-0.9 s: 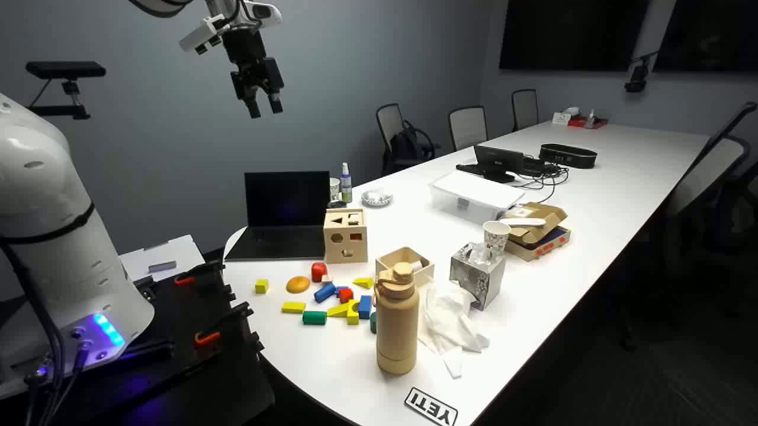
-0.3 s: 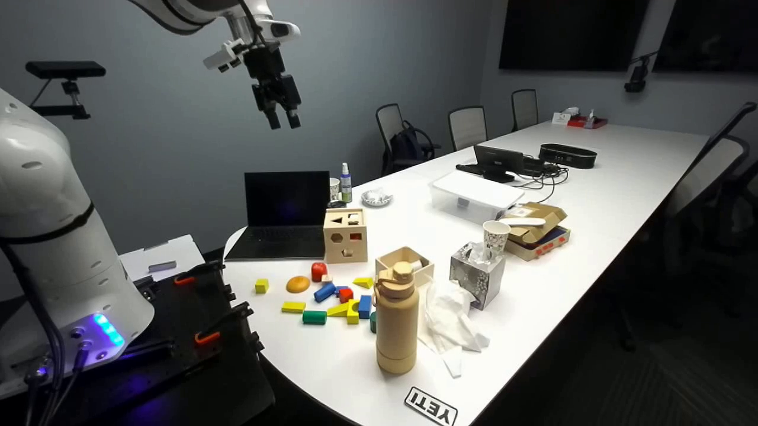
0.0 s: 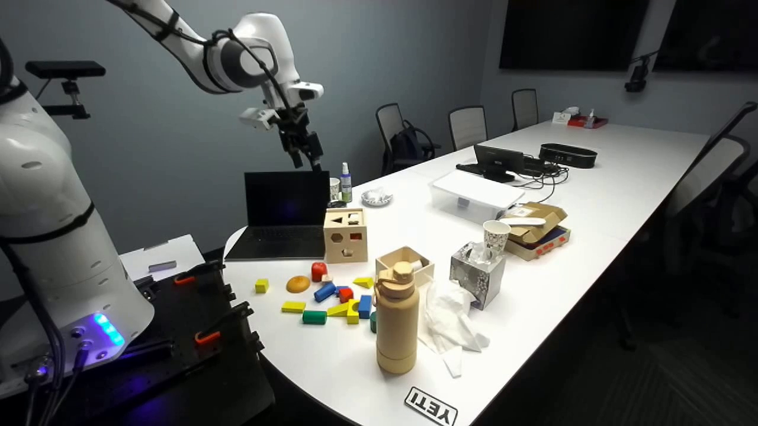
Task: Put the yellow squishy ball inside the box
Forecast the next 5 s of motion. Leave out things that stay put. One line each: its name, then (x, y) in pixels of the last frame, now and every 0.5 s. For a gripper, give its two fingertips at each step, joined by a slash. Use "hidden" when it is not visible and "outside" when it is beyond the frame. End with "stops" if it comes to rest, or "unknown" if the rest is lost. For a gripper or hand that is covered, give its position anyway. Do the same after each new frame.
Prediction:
red squishy ball: (319, 272) (319, 272) (319, 272) (319, 272) (317, 272) (315, 272) (316, 270) (320, 261) (346, 234) (380, 215) (395, 217)
gripper: (318, 172)/(301, 167) (325, 233)/(310, 222) (332, 272)/(320, 257) (333, 282)/(323, 267) (329, 279)/(322, 263) (316, 276)/(311, 261) (315, 275)/(314, 269) (316, 267)/(315, 262) (341, 238)/(340, 233) (383, 217)/(380, 212) (399, 218)/(395, 213)

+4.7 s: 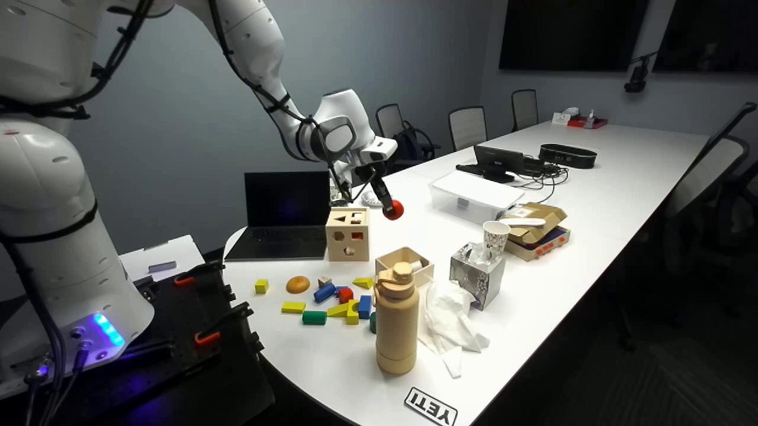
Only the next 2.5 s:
red squishy ball: (393, 209) (397, 224) (401, 238) (404, 250) (405, 259) (405, 259)
gripper: (393, 214)/(389, 209) (399, 228)/(396, 222) (404, 247)/(401, 241) (405, 252)/(401, 244) (406, 235)/(397, 219) (373, 211)/(366, 197)

